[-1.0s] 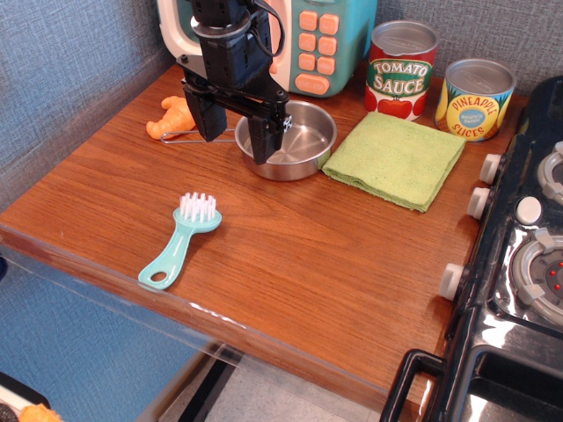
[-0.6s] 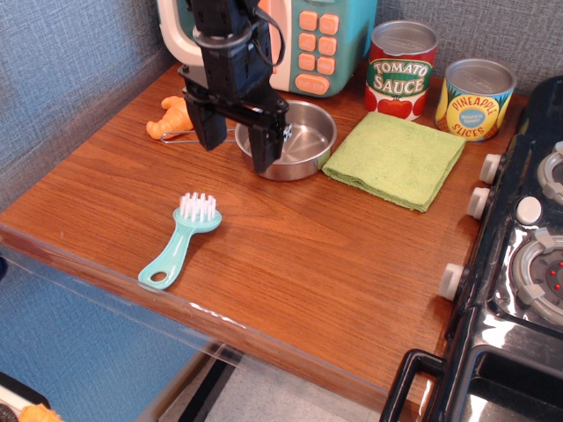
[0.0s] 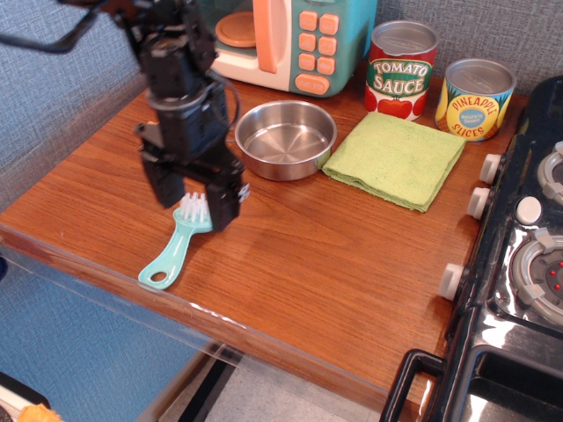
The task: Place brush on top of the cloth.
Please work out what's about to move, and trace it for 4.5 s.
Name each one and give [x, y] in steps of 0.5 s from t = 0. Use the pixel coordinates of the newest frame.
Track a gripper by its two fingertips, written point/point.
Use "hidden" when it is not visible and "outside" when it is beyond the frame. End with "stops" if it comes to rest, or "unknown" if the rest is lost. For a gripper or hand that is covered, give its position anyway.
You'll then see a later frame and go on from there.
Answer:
teal brush with white bristles: [182, 239] [185, 235] [190, 229] [224, 217] [264, 200] [332, 153] [386, 124] [376, 167] stops
black robot gripper: [169, 206]/[219, 229] [155, 229]/[205, 253] [173, 237]/[222, 258] [205, 231]/[230, 242] [247, 215]/[272, 226] [314, 166]/[341, 177] [366, 139]/[394, 149] [342, 133]/[394, 150] [274, 123]/[333, 146] [204, 161]/[261, 185]

